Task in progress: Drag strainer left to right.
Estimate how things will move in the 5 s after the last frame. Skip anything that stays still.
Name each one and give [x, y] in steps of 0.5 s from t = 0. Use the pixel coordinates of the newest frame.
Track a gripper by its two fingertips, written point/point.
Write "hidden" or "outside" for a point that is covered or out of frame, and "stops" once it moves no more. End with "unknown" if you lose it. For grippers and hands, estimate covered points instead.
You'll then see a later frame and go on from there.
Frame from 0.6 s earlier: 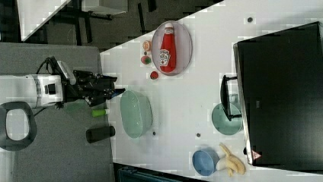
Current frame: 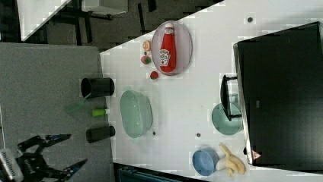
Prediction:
green oval strainer: [136, 114] [136, 114] [136, 114] [136, 114] [137, 113] [137, 113] [138, 111] [141, 110] [148, 109] [155, 108] [166, 108]
black robot gripper: [71, 136]/[87, 160] [85, 128]/[97, 149] [100, 119]/[108, 138] [114, 112]/[119, 128] [124, 108]/[129, 126] [135, 104]/[138, 123] [141, 101]/[144, 121] [144, 99]/[146, 118] [152, 97]/[153, 117] [160, 96]/[161, 116] [172, 94]/[173, 115]

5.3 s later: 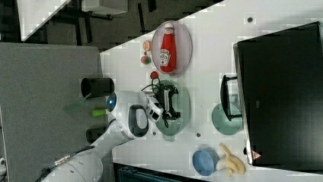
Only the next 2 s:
green oval strainer: [173, 108] [182, 108] [190, 107] [192, 108] [193, 108]
black robot gripper: [178, 93]/[180, 115] [189, 93]/[190, 116] [200, 93]/[200, 117] [201, 95]/[204, 117] [202, 96]/[206, 118]

